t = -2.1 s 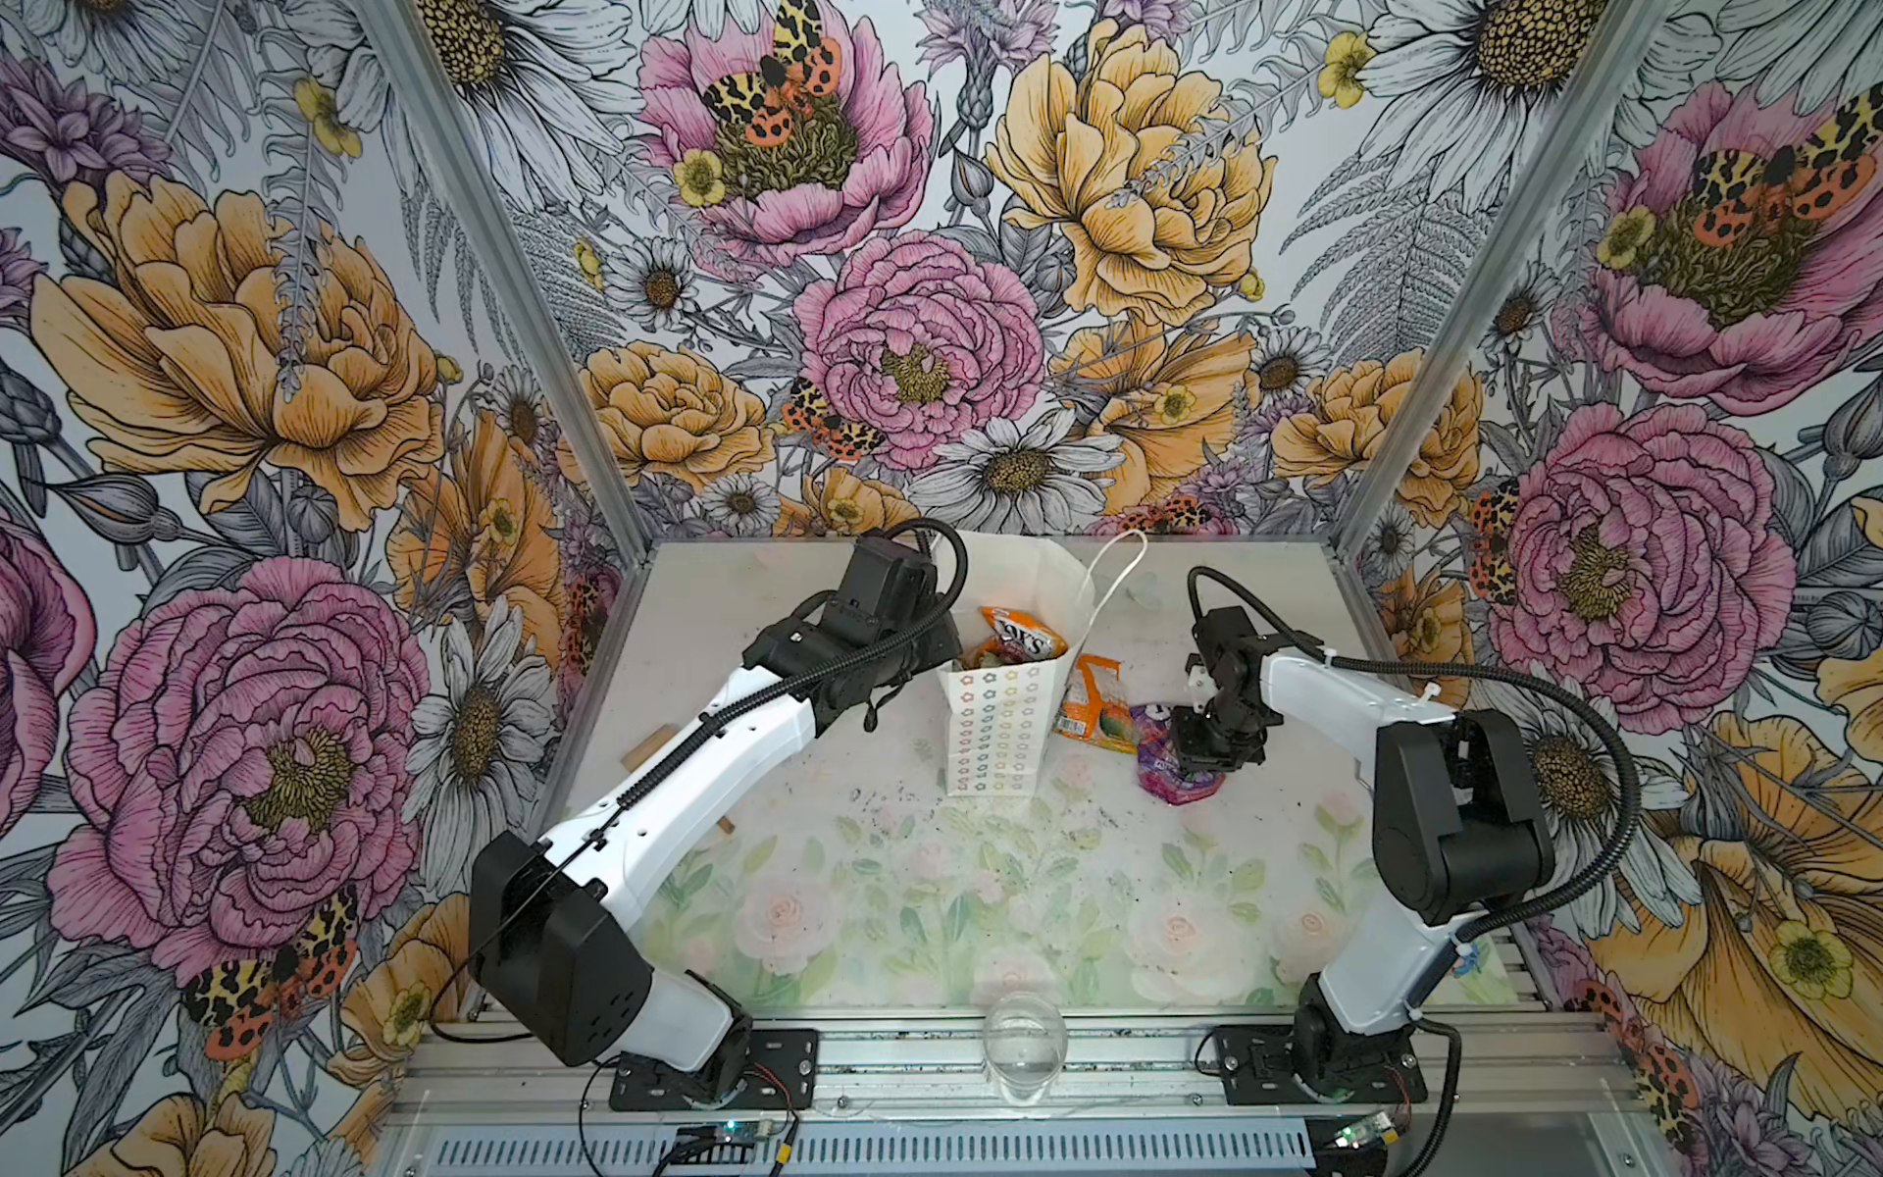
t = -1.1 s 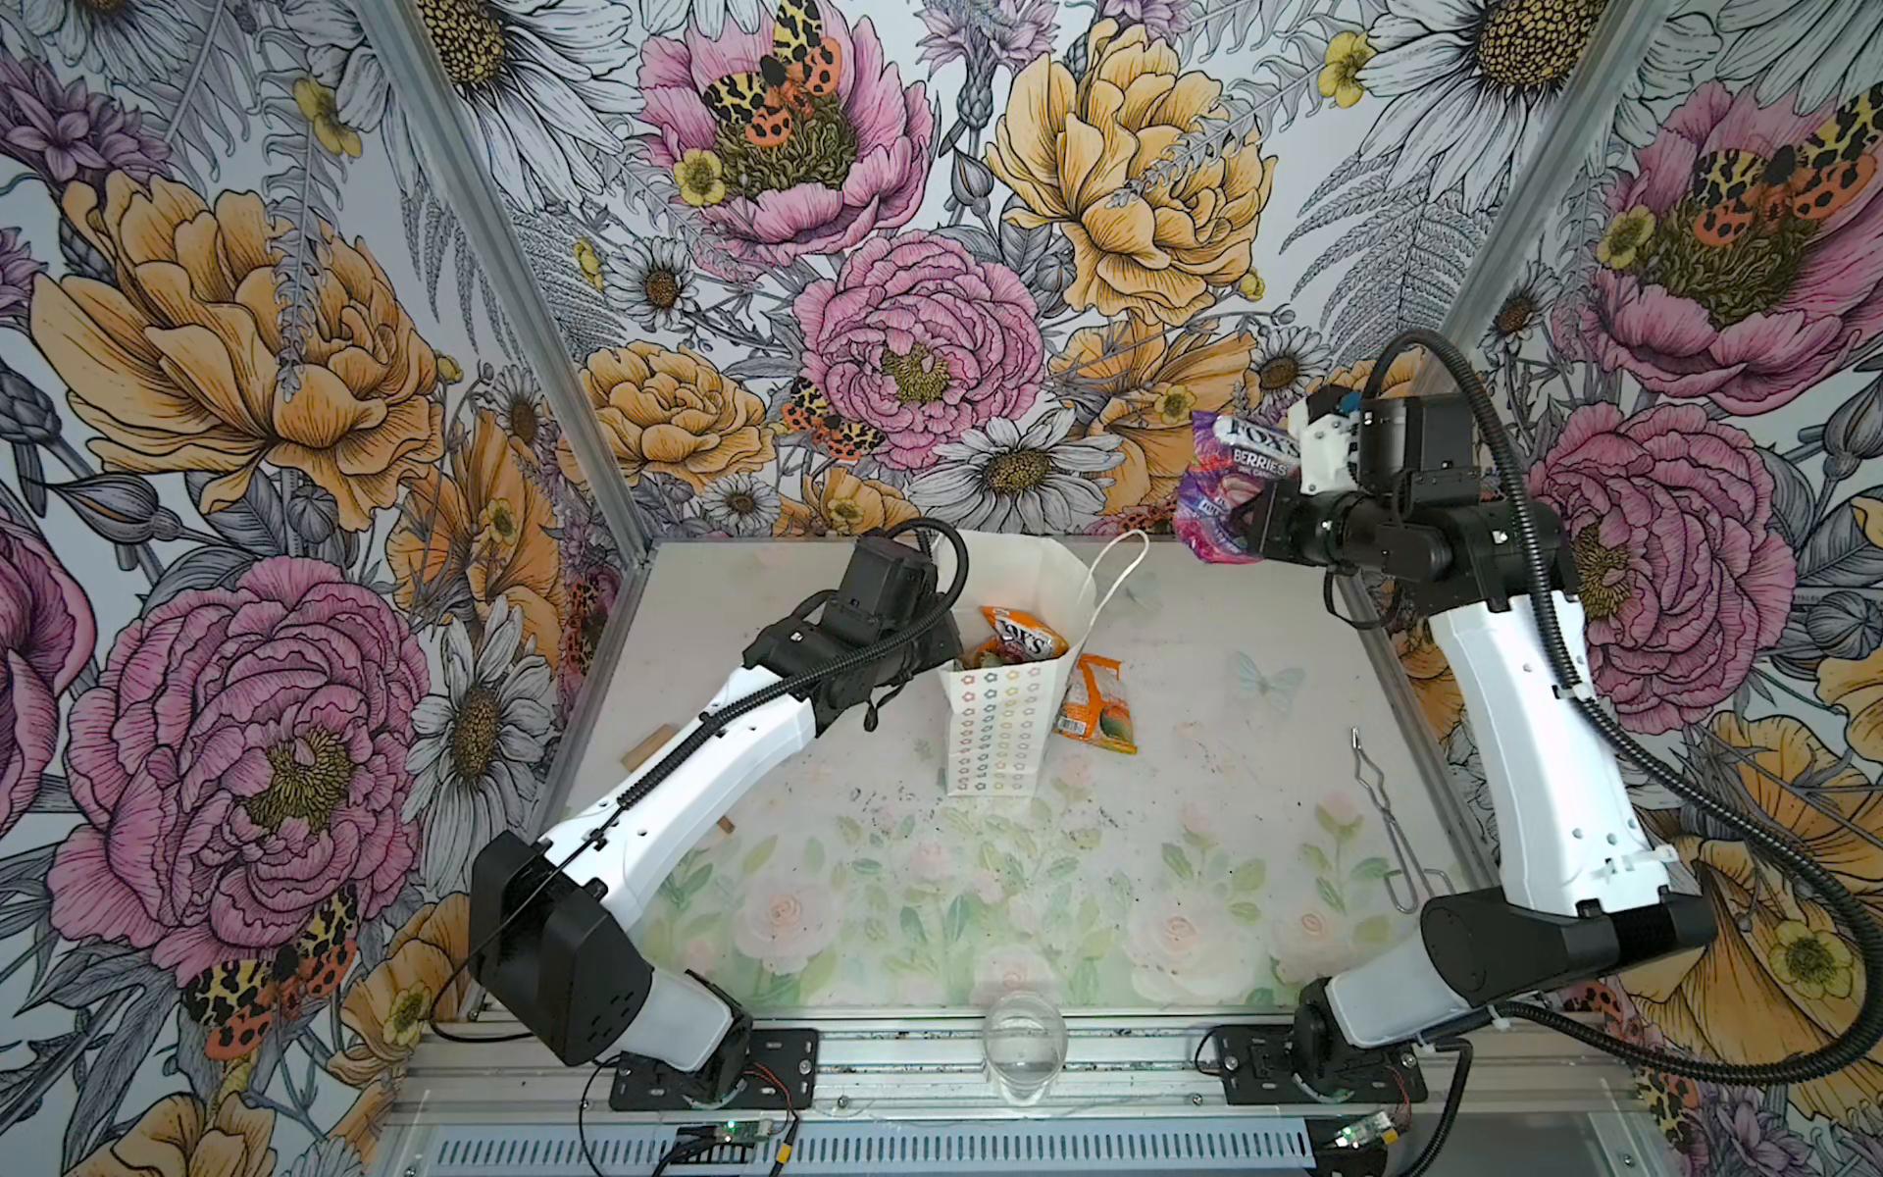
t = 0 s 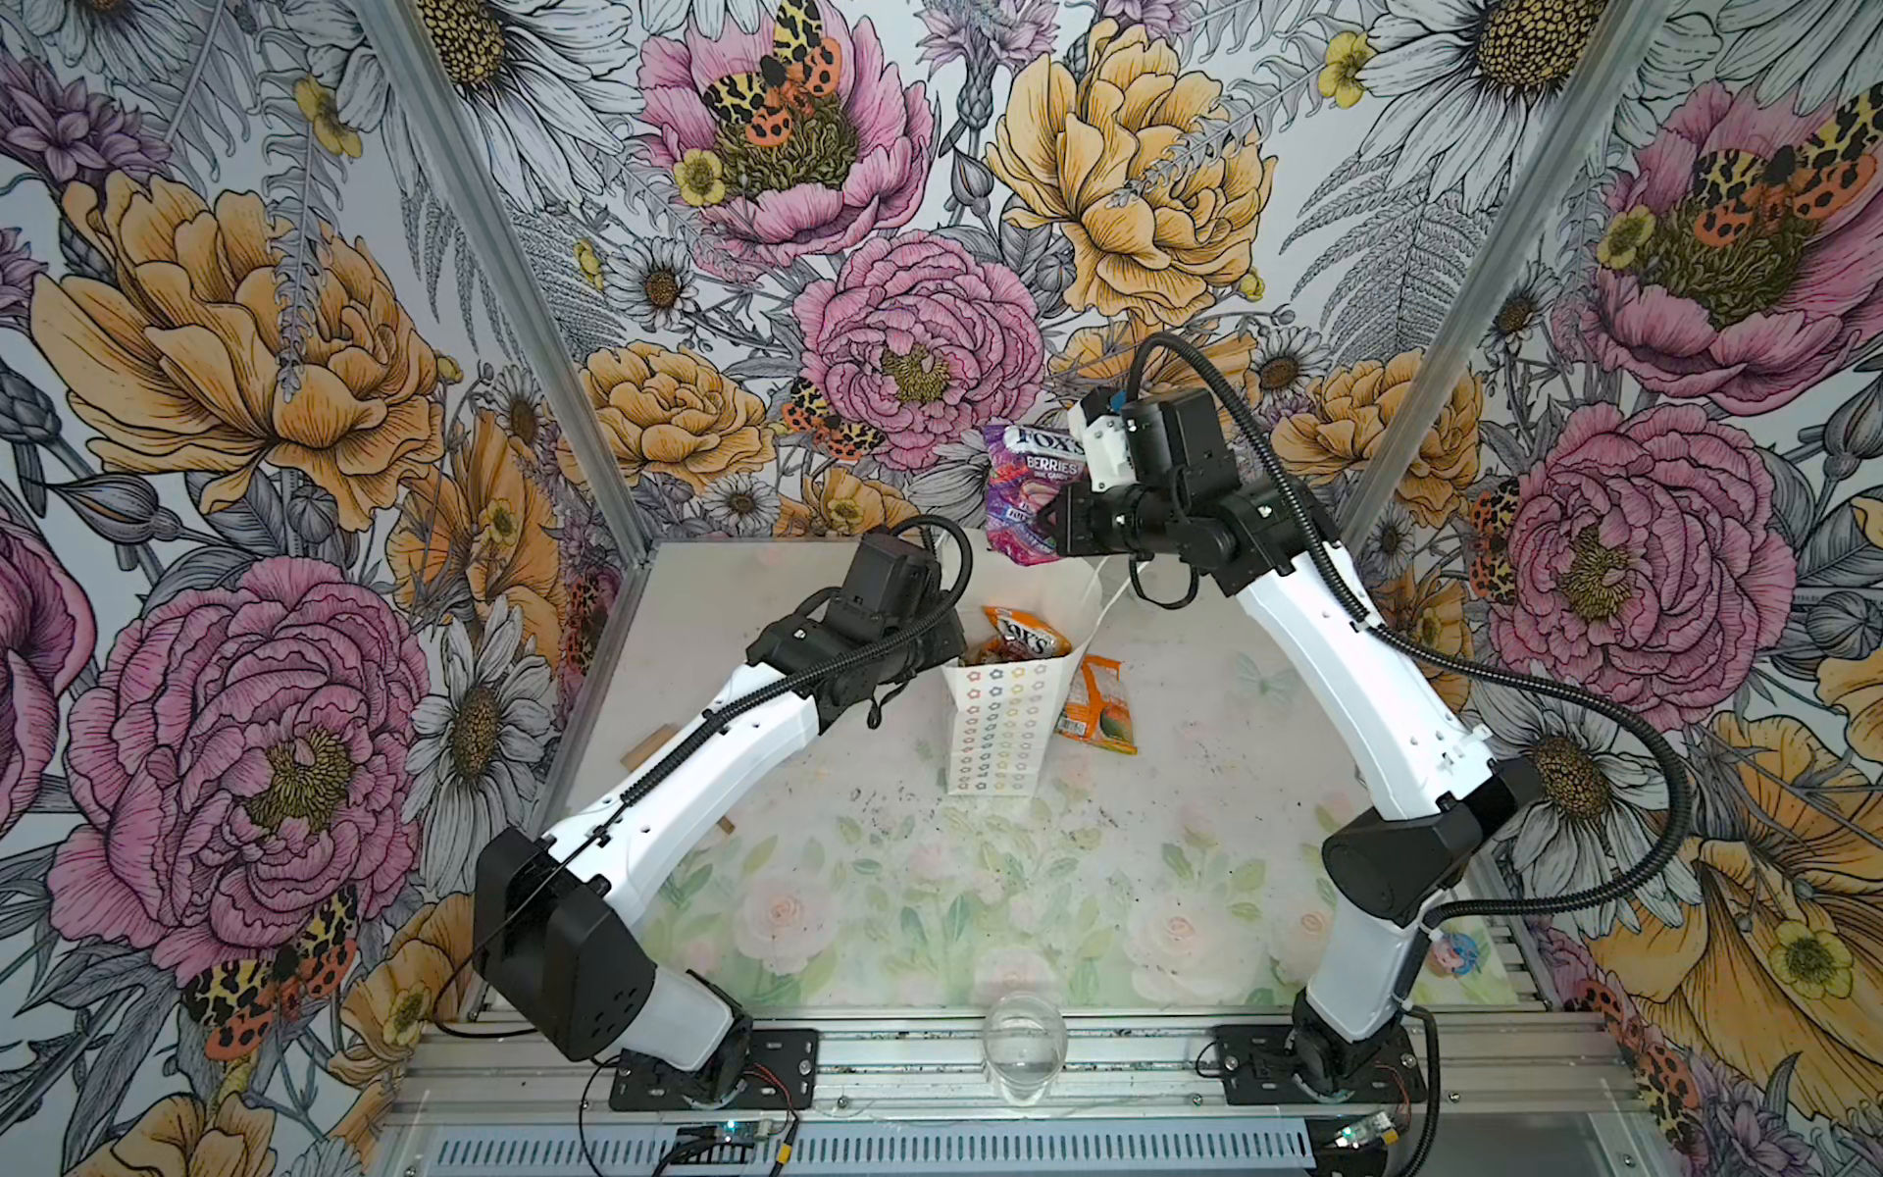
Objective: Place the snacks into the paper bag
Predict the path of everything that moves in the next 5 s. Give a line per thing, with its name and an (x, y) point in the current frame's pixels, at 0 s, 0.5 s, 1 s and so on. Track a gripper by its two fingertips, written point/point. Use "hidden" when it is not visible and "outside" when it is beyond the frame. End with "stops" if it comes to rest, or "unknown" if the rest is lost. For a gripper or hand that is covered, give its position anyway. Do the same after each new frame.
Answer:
purple candy packet: (1033, 494) (1015, 561) (1011, 593) (1007, 608) (1003, 606) (1003, 603) (1003, 598) (1006, 614) (999, 614) (991, 612) (980, 612)
robot's right gripper: (1040, 518)/(1049, 518) (1032, 577)/(1041, 576) (1029, 607)/(1038, 606) (1030, 630)/(1039, 629) (1020, 624)/(1029, 623) (1021, 616)/(1030, 616) (1020, 606)/(1030, 606) (1005, 600)/(1039, 599) (999, 596)/(1048, 595) (1027, 556)/(1087, 556) (1116, 570)/(1202, 576)

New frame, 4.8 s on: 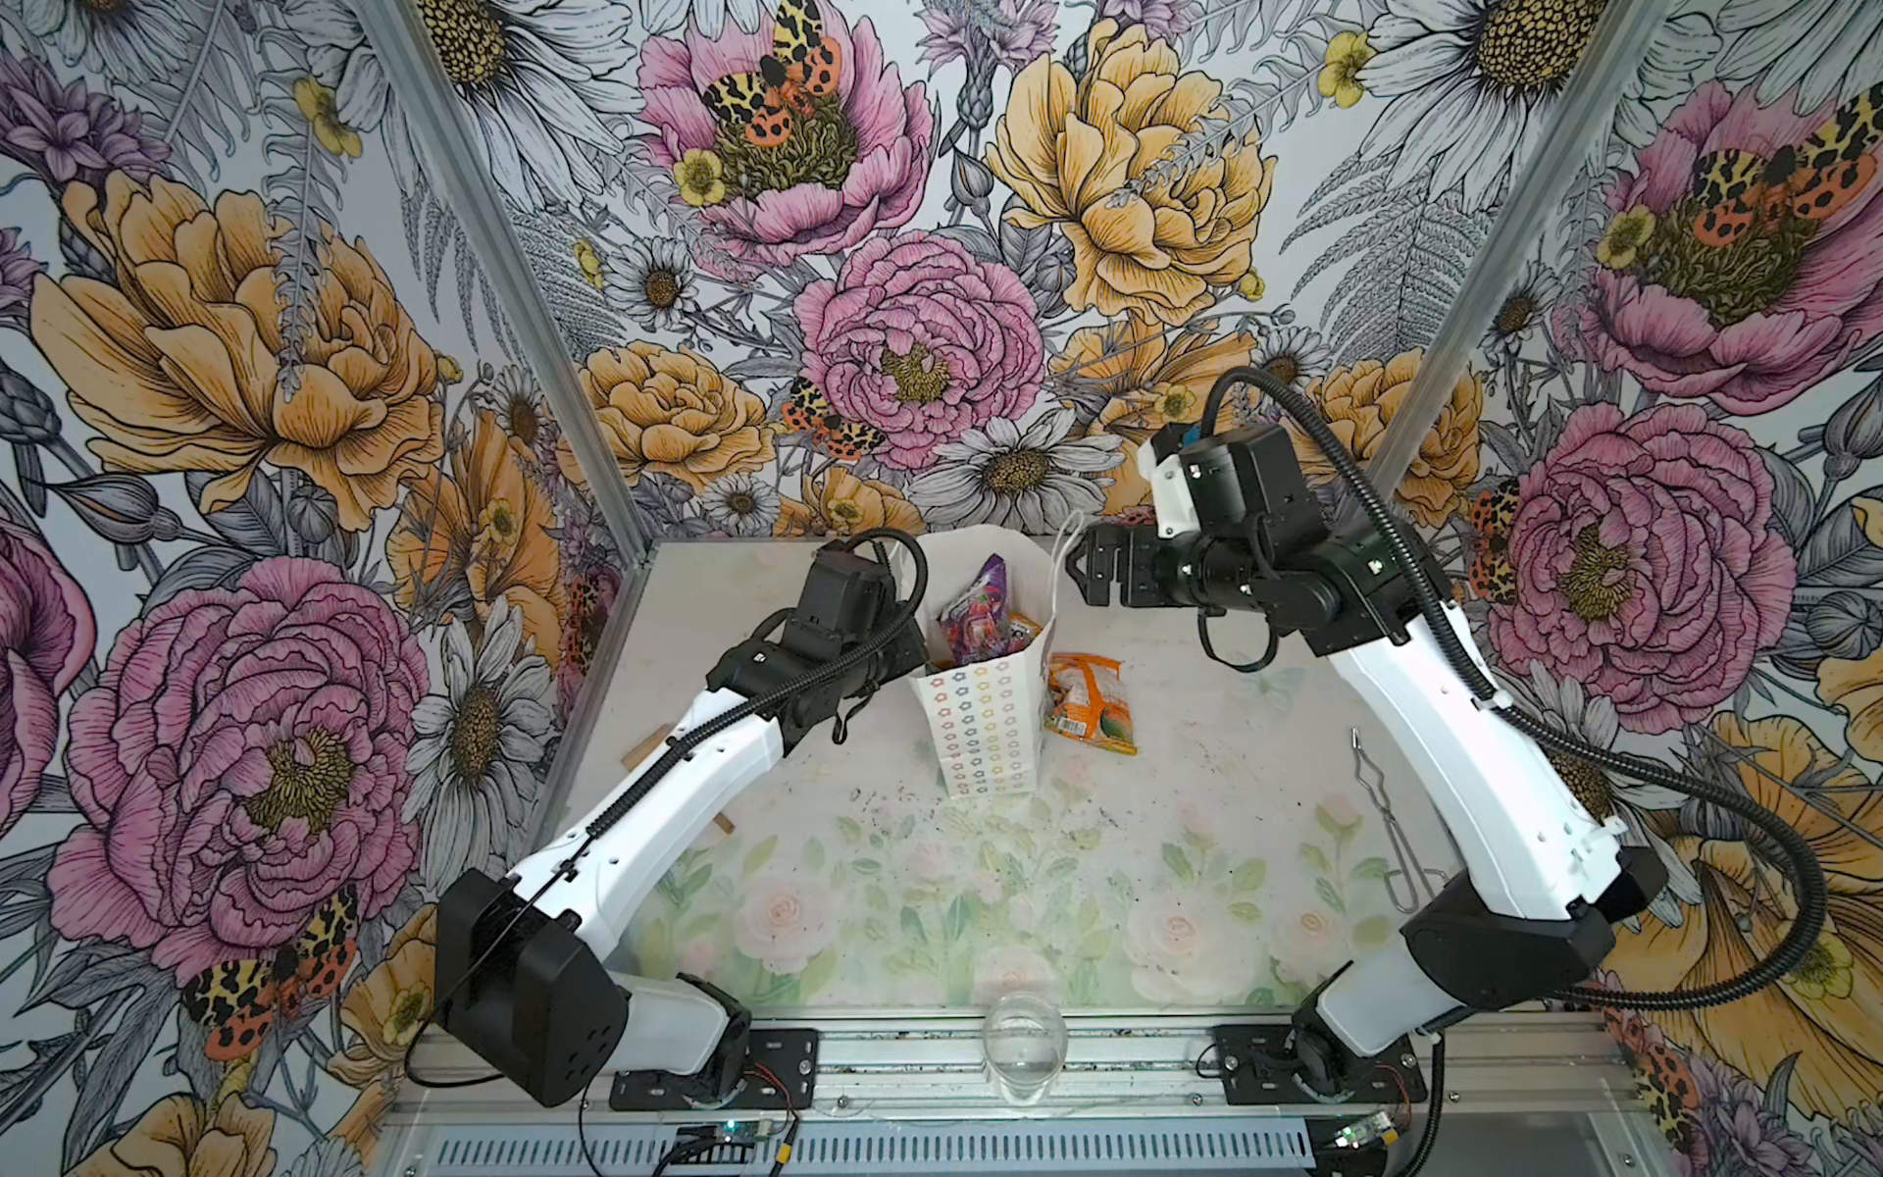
orange snack packet: (1095, 703) (1095, 703) (1095, 703) (1095, 703) (1095, 703) (1094, 702) (1092, 701) (1100, 690) (1126, 601) (1129, 490) (1017, 493)
robot's right gripper: (1073, 561)/(1158, 562) (1165, 599)/(1248, 616) (1120, 657)/(1191, 676) (1074, 689)/(1139, 706) (1063, 693)/(1127, 708) (1060, 703)/(1123, 715) (1074, 706)/(1111, 713) (1095, 700)/(1107, 702) (1120, 636)/(1129, 638) (1126, 479)/(1135, 481) (1005, 500)/(1014, 500)

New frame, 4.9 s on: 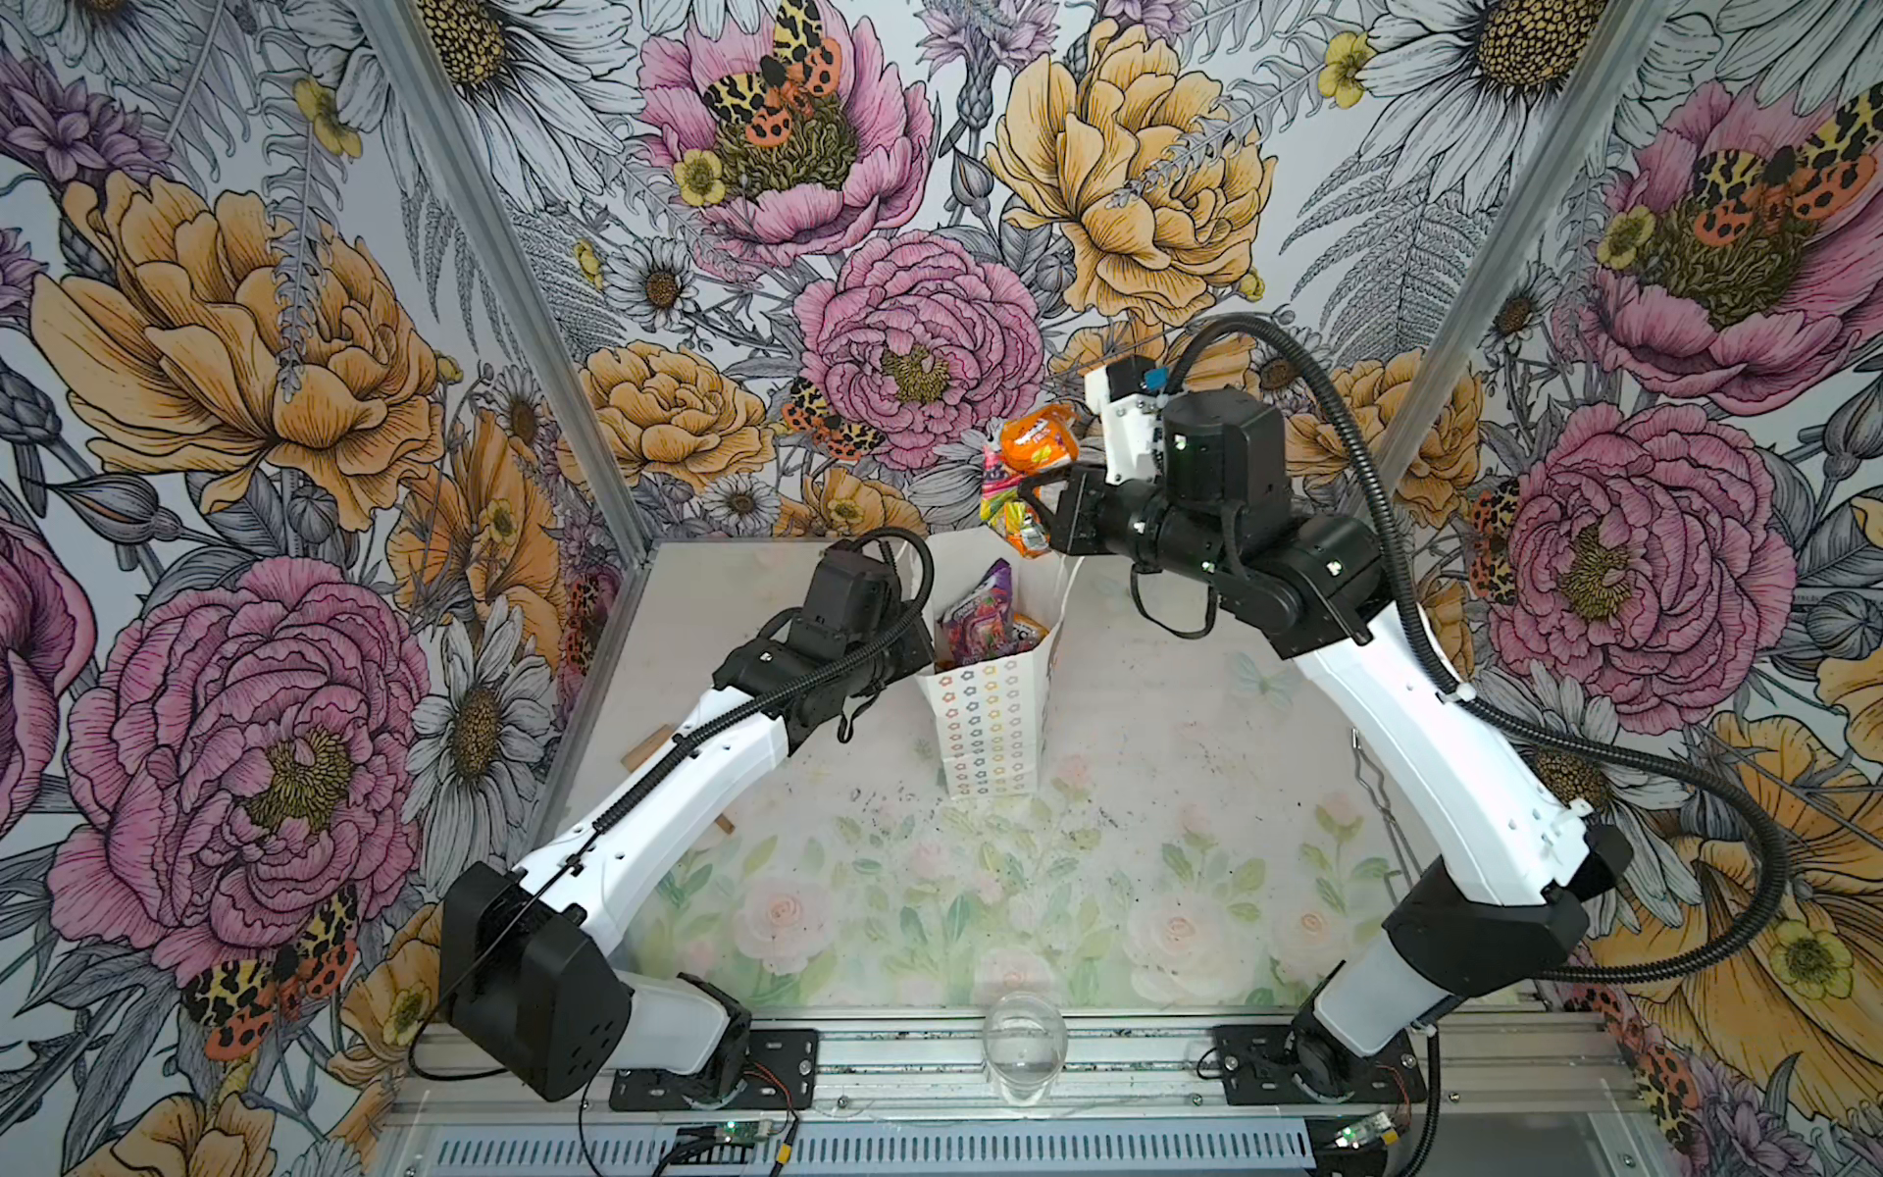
orange snack packet: (1030, 483) (989, 531) (987, 564) (989, 586) (987, 606) (984, 621) (985, 627) (988, 629) stops
robot's right gripper: (1024, 486)/(1034, 487) (994, 530)/(1003, 530) (989, 574)/(999, 573) (1000, 580)/(1010, 580) (999, 605)/(1009, 603) (1001, 621)/(1011, 618) (997, 636)/(1007, 634) (1001, 638)/(1012, 635) (1012, 630)/(1031, 627) (1020, 612)/(1040, 610) (1009, 624)/(1036, 621)

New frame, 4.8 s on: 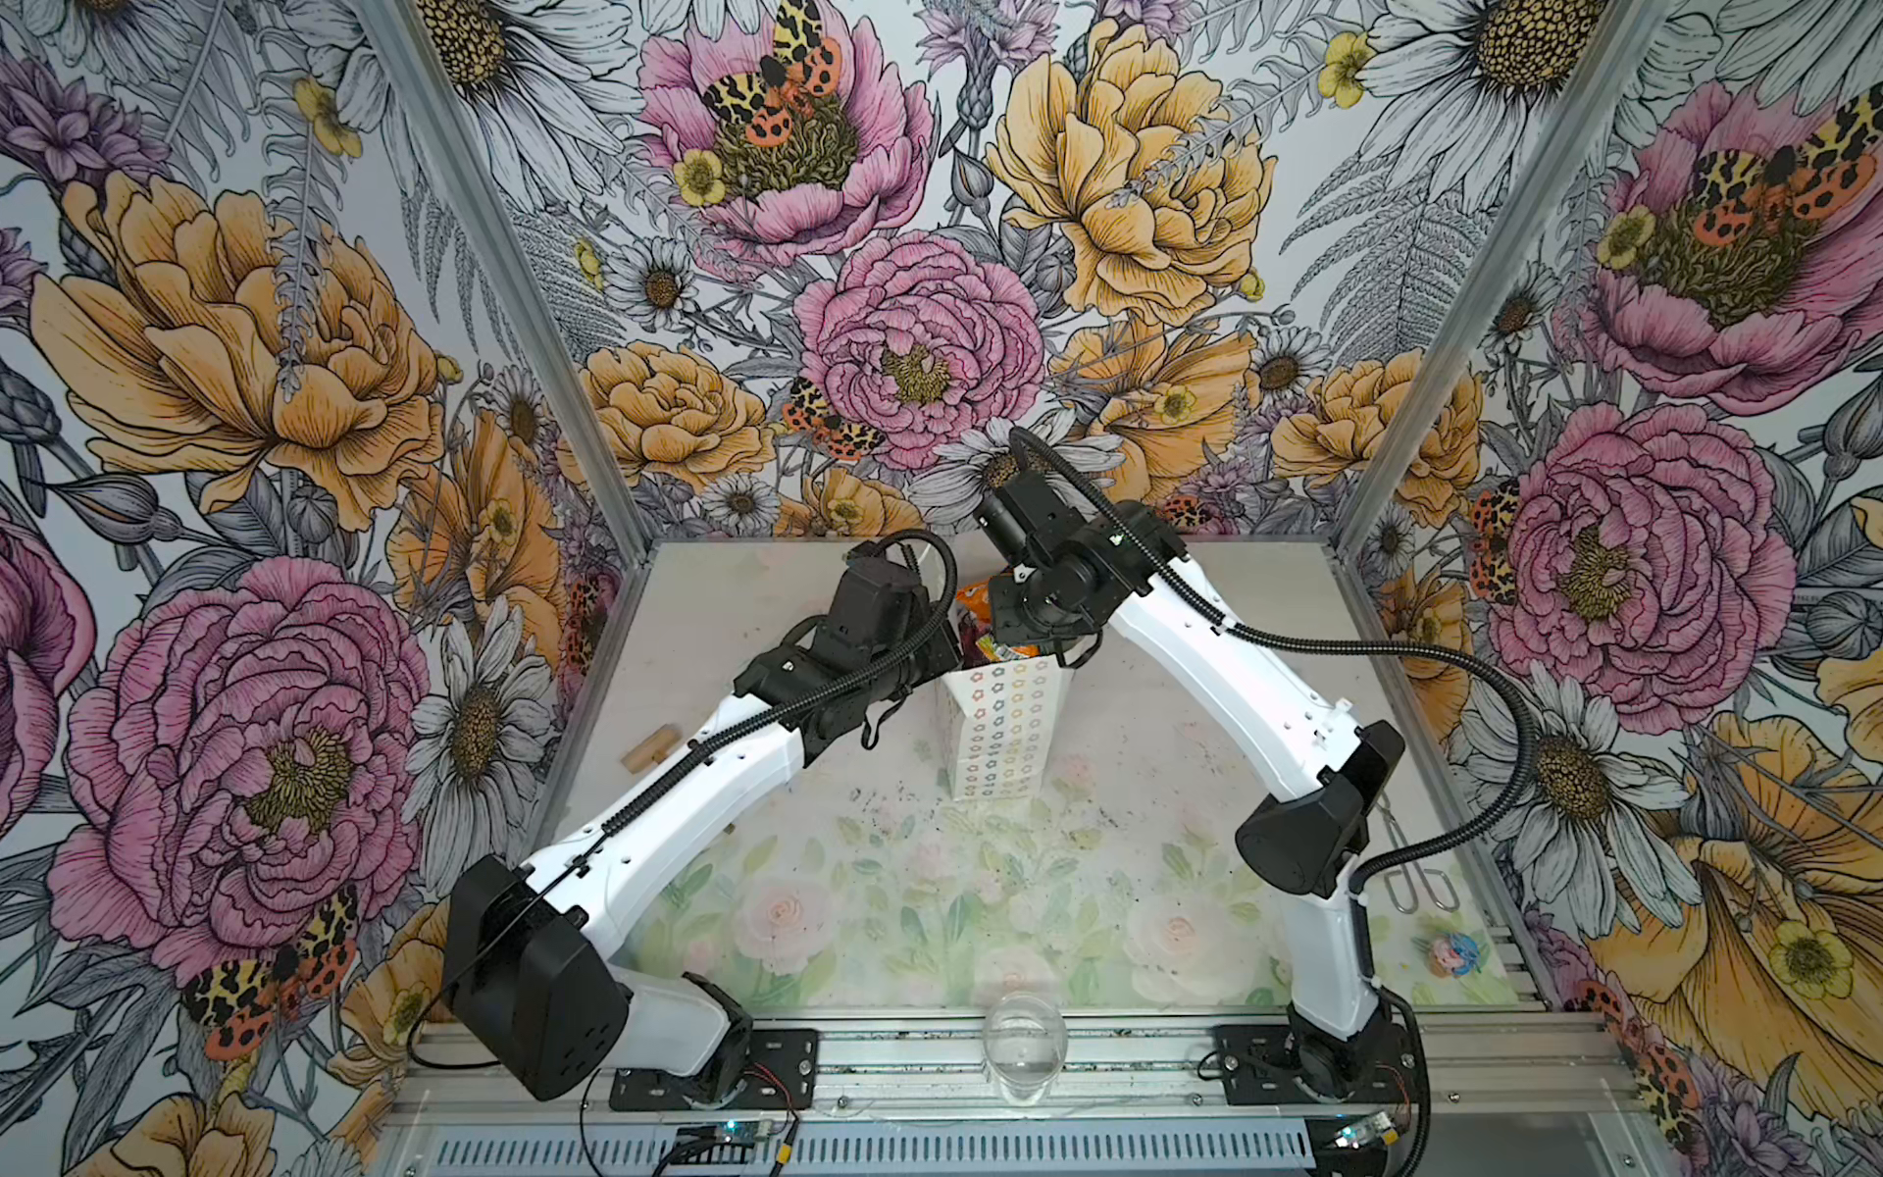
robot's left gripper: (951, 635)/(951, 635) (951, 635)/(951, 635) (935, 630)/(961, 617) (912, 612)/(940, 596) (825, 594)/(864, 571) (694, 600)/(770, 560) (630, 638)/(712, 598) (651, 660)/(733, 632) (645, 662)/(727, 637) (656, 679)/(735, 660) (684, 693)/(756, 677)
robot's right gripper: (1012, 622)/(1034, 621) (1006, 624)/(1036, 622) (999, 626)/(1037, 622) (987, 606)/(1028, 603) (1037, 553)/(1085, 544) (1198, 549)/(1279, 542) (1222, 622)/(1297, 620) (1224, 689)/(1293, 692) (1223, 685)/(1290, 689) stops

